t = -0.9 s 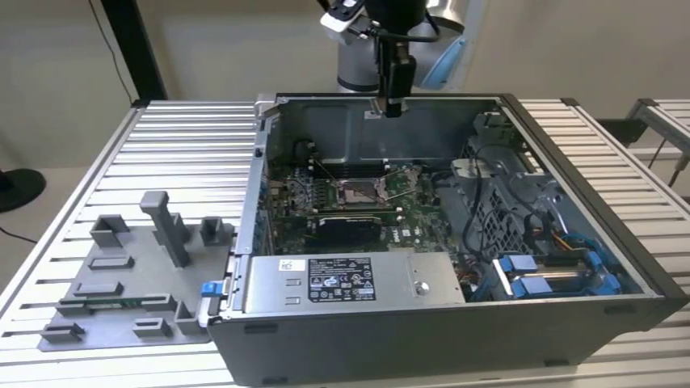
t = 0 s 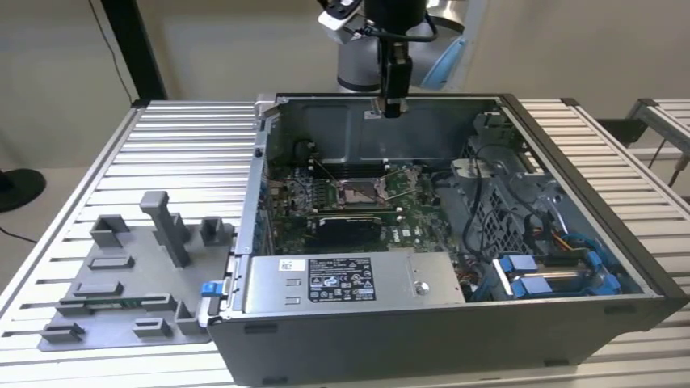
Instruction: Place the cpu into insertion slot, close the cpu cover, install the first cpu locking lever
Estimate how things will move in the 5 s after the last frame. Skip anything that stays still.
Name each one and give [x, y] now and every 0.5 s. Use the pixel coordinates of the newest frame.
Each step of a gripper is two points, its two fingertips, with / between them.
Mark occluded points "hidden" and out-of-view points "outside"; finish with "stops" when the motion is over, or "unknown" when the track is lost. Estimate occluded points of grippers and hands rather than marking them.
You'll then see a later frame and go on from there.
square CPU chip: [390, 106] [390, 106] [390, 106] [388, 108] [387, 109] [386, 111] [385, 113] [383, 115] [382, 117] [380, 119] [380, 122]
gripper: [390, 110]/[390, 110] [390, 110]/[390, 110] [390, 110]/[390, 110] [390, 111]/[390, 111] [388, 112]/[388, 112] [384, 115]/[384, 115] [383, 116]/[383, 116] [381, 116]/[381, 116] [378, 117]/[378, 117] [377, 121]/[377, 121] [376, 126]/[376, 126]

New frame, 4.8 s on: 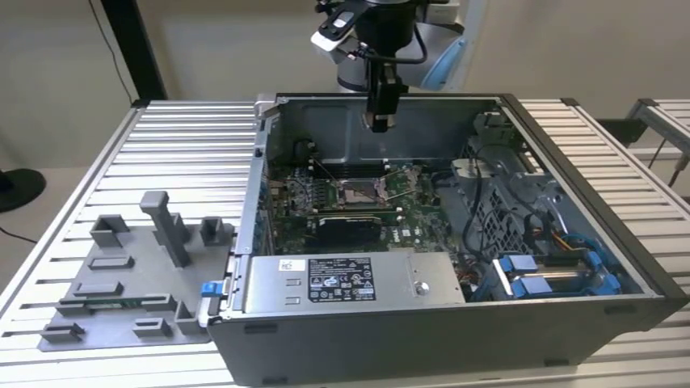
square CPU chip: [380, 121] [379, 125] [377, 129] [377, 134] [376, 139] [375, 144] stops
gripper: [377, 124]/[377, 124] [376, 129]/[376, 129] [375, 134]/[375, 134] [375, 139]/[375, 139] [374, 143]/[374, 143] [374, 148]/[374, 148] stops

